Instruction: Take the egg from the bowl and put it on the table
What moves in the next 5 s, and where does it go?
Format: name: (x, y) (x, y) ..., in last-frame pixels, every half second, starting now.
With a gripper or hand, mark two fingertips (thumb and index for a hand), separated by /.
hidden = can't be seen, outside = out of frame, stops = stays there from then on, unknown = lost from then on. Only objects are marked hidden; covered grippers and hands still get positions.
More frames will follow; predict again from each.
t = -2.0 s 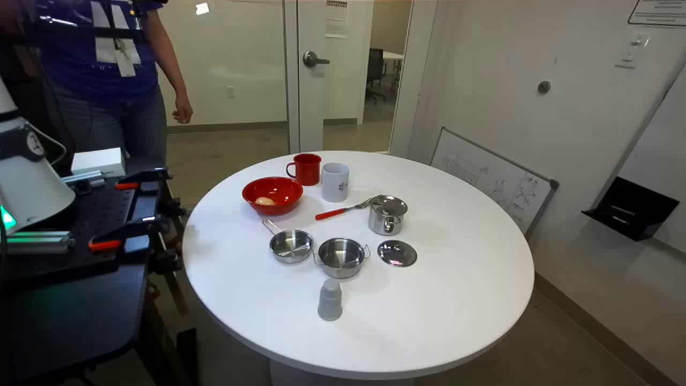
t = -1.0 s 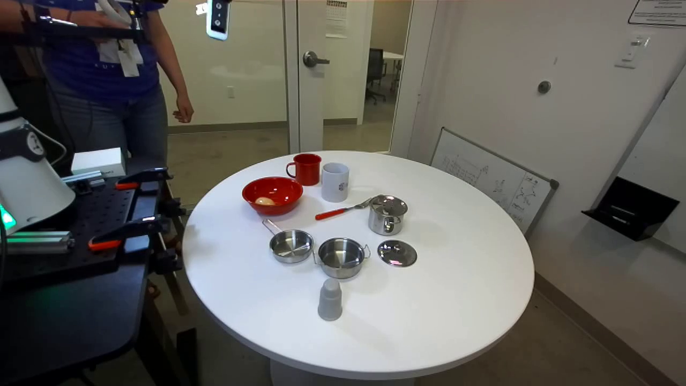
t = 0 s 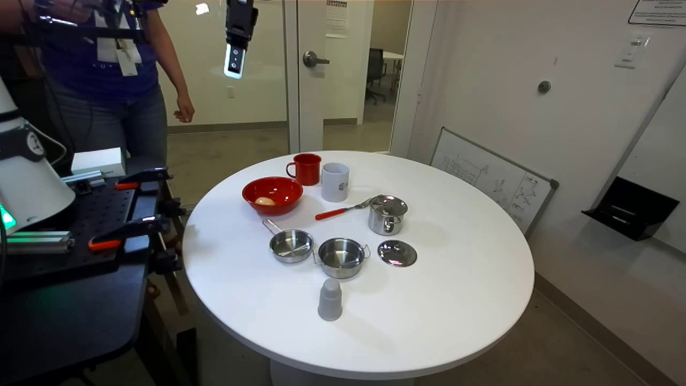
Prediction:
human hand on the left: (84, 1)/(91, 11) (101, 13)/(113, 24) (85, 5)/(93, 17) (87, 1)/(96, 11) (91, 13)/(100, 29) (81, 2)/(90, 12) (75, 1)/(84, 9) (81, 2)/(89, 15) stops
gripper: (235, 77)/(236, 78) (246, 113)/(256, 109) (248, 131)/(257, 124) (246, 135)/(257, 128) (250, 154)/(266, 145) (243, 173)/(262, 164) (242, 175)/(262, 166) (247, 185)/(267, 174) (251, 195)/(271, 183) (255, 199)/(274, 187) (256, 202)/(276, 190)

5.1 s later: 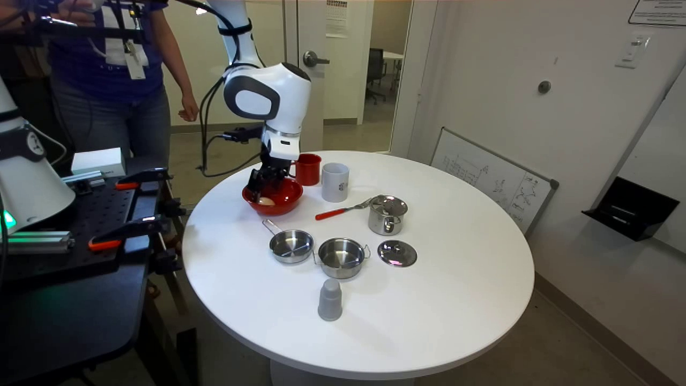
brown egg: (265, 203) (264, 203) (264, 204) (267, 203) (270, 202) (271, 200) (276, 190) (288, 176) (303, 173) (311, 173) (312, 173)
human hand on the left: (86, 2)/(94, 14) (87, 5)/(95, 17) (88, 5)/(96, 18) (87, 5)/(96, 18) (86, 4)/(94, 17) (79, 1)/(88, 11) (70, 0)/(78, 5) outside outside outside outside
gripper: (257, 202)/(276, 191) (256, 206)/(275, 195) (257, 209)/(276, 197) (258, 210)/(277, 199) (263, 211)/(273, 205) (263, 210)/(273, 204) (269, 199)/(277, 193) (281, 186)/(288, 180) (298, 185)/(305, 180) (306, 183)/(314, 179) (306, 184)/(313, 179)

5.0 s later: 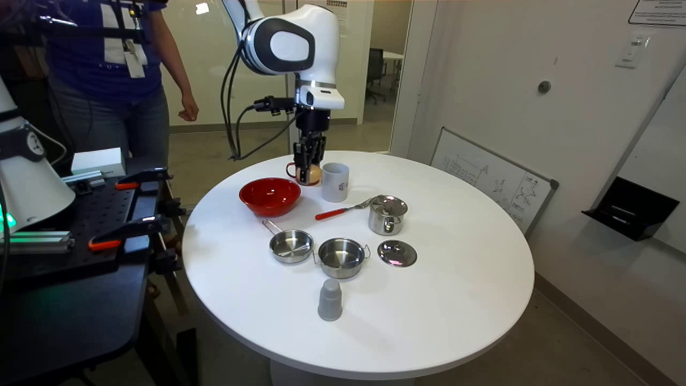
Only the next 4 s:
brown egg: (312, 173) (314, 181) (323, 197) (326, 210) (327, 220) stops
human hand on the left: outside (84, 1)/(92, 9) (99, 14)/(110, 26) (102, 23)/(116, 39) (100, 24)/(114, 42) (97, 24)/(112, 42) (94, 21)/(108, 40) (72, 1)/(80, 11) outside
gripper: (306, 184)/(313, 179) (308, 192)/(315, 187) (316, 208)/(324, 202) (321, 220)/(328, 214) (320, 230)/(328, 224) (323, 230)/(331, 224) (319, 233)/(334, 222) (327, 228)/(343, 215) (341, 202)/(357, 189)

